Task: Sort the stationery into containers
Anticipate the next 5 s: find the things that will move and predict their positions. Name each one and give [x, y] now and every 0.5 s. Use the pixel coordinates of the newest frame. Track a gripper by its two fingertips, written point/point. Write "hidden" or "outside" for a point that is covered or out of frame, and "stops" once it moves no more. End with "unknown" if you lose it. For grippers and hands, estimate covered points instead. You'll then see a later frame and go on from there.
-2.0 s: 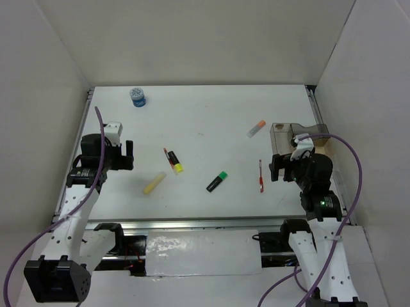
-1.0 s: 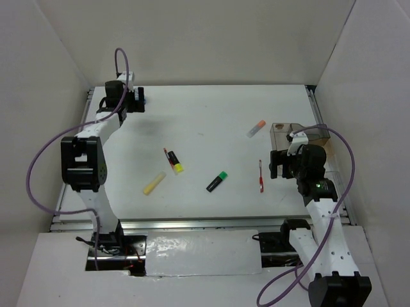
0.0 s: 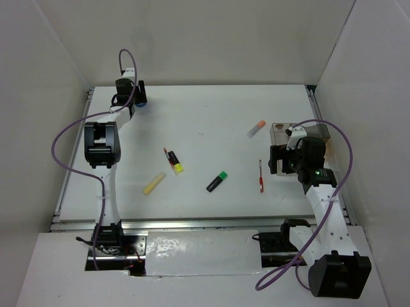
blue jar with patterned lid: [140, 97] [155, 107] [184, 126] [201, 145] [209, 156] [209, 156] [209, 156] [209, 156] [210, 156] [216, 154] [271, 120]
robot's left gripper: [132, 94]/[145, 94] [136, 95]/[149, 95] [176, 118]/[187, 123] [200, 139]/[209, 147] [203, 145]/[213, 156] [160, 109]/[175, 114] [146, 132]/[162, 135] [147, 135]/[162, 137] [147, 135]/[162, 137] [147, 135]/[162, 137] [146, 123]/[161, 127]
robot's right gripper: [270, 163]/[290, 159] [270, 163]/[290, 159] [269, 160]/[289, 156] [267, 153]/[287, 148] [262, 147]/[281, 144] [226, 140]/[243, 132] [202, 151]/[217, 141] [202, 158]/[217, 148] [204, 157]/[216, 149] [210, 154]/[222, 147] [266, 117]/[281, 115]

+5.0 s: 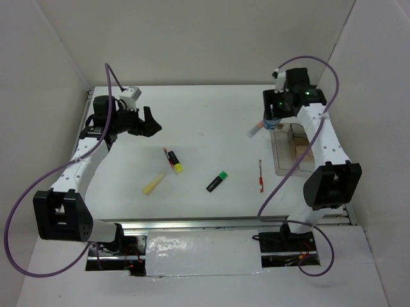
blue jar with patterned lid: [272, 119] [305, 118] [307, 121] [303, 122] [302, 123] [303, 124] [305, 127] [305, 127] [302, 130] hidden [302, 130]
robot's left gripper: [146, 123]/[161, 127] [147, 123]/[162, 127] [148, 124]/[162, 127] [148, 125]/[162, 127] [148, 125]/[162, 126] [148, 125]/[163, 126] [148, 124]/[163, 126] [148, 124]/[163, 125] [148, 124]/[163, 125] [142, 130]/[157, 131] [139, 135]/[154, 135]
robot's right gripper: [266, 117]/[281, 115] [301, 112]/[317, 114] [303, 116]/[318, 119] [296, 118]/[311, 120] [296, 118]/[310, 121] [296, 120]/[310, 123] [299, 125]/[312, 129] [298, 125]/[312, 129] [296, 123]/[314, 128] [259, 138]/[269, 135] [254, 164]/[260, 163]

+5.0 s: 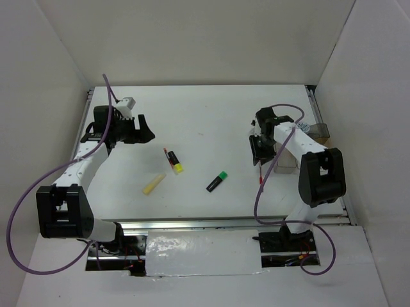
red pen: [261, 176] [261, 176] [261, 175] [252, 173] hidden [219, 161] [211, 177] [209, 181] [208, 184] stops
robot's left gripper: [139, 135]/[154, 135] [139, 132]/[154, 132] [138, 132]/[153, 133] [145, 132]/[155, 133] [170, 149]/[176, 150] [185, 161]/[189, 163] [198, 165]/[200, 166] [209, 174]/[210, 172] [211, 172]/[211, 171] [205, 168]/[206, 167] [202, 171]/[205, 170]
robot's right gripper: [255, 164]/[261, 164] [259, 169]/[264, 169] [260, 171]/[262, 172] [245, 159]/[246, 158] [229, 151]/[229, 150] [214, 165]/[214, 164] [209, 182]/[209, 182] [207, 186]/[206, 186] [205, 190]/[205, 189] stops

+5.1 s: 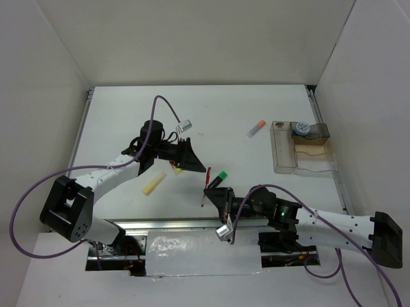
red pen: [206, 187] [204, 189] [201, 183] [192, 162] [183, 144] [189, 145] [197, 134] [228, 108] [269, 112] [280, 131] [286, 144]
robot's left gripper: [203, 170]/[206, 169] [203, 172]/[207, 171] [212, 175]/[212, 175] [194, 147]/[195, 146] [186, 133]/[187, 133] [191, 132]/[191, 132] [191, 130]/[191, 129] [160, 117]/[169, 113] [158, 129]/[172, 128] [156, 135]/[171, 133] [151, 138]/[168, 135]
robot's right gripper: [203, 192]/[203, 192] [201, 194]/[201, 194] [200, 193]/[199, 192] [207, 192]/[211, 175] [195, 135]/[202, 127] [184, 153]/[189, 149] [189, 145]/[189, 145] [232, 107]/[232, 107] [272, 114]/[272, 114] [281, 136]/[281, 136] [287, 147]/[287, 147]

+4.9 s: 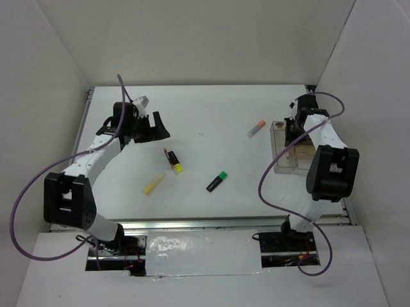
red pen: [287, 143] [280, 152] [278, 153] [278, 153] [278, 153] [278, 153] [278, 153] [278, 153] [278, 153] hidden hidden
red pen: [170, 161] [170, 161] [170, 161] [170, 161] [163, 163] [175, 158] [191, 181] [194, 188] [194, 188] [201, 170] [210, 147]
robot's left gripper: [153, 137]/[169, 135] [149, 140]/[165, 137] [159, 149]/[170, 147] [161, 150]/[166, 149] [162, 150]/[163, 149] [176, 141]/[177, 140] [204, 165]/[204, 165] [208, 171]/[208, 171] [208, 172]/[208, 172] [208, 172]/[208, 172] [185, 142]/[194, 137]
robot's right gripper: [287, 145]/[287, 145] [282, 152]/[289, 152] [268, 140]/[276, 140] [263, 138]/[270, 137] [261, 136]/[268, 135] [251, 137]/[257, 130] [215, 180]/[214, 169] [202, 195]/[198, 188] [200, 188]/[196, 182] [198, 183]/[196, 181] [206, 178]/[206, 178]

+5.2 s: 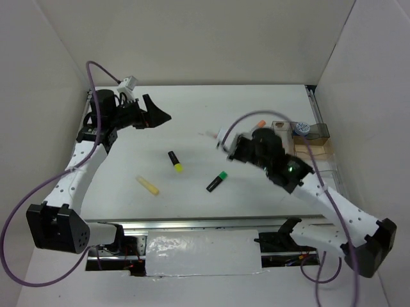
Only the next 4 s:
red pen: [215, 136] [251, 142] [284, 148] [285, 154] [285, 154] [285, 154] [285, 154] [285, 154] hidden
robot's left gripper: [157, 117]/[171, 116] [157, 128]/[174, 130] [164, 130]/[181, 134] [195, 132]/[209, 137] [237, 129]/[247, 134] [246, 133]/[256, 140] [214, 111]/[230, 117] [158, 100]/[176, 102] [154, 122]/[170, 120]
robot's right gripper: [228, 142]/[229, 142] [278, 145]/[279, 145] [283, 151]/[285, 151] [279, 146]/[287, 147] [282, 133]/[290, 133] [285, 135]/[293, 136] [265, 130]/[273, 131] [250, 125]/[259, 130] [247, 126]/[255, 131]

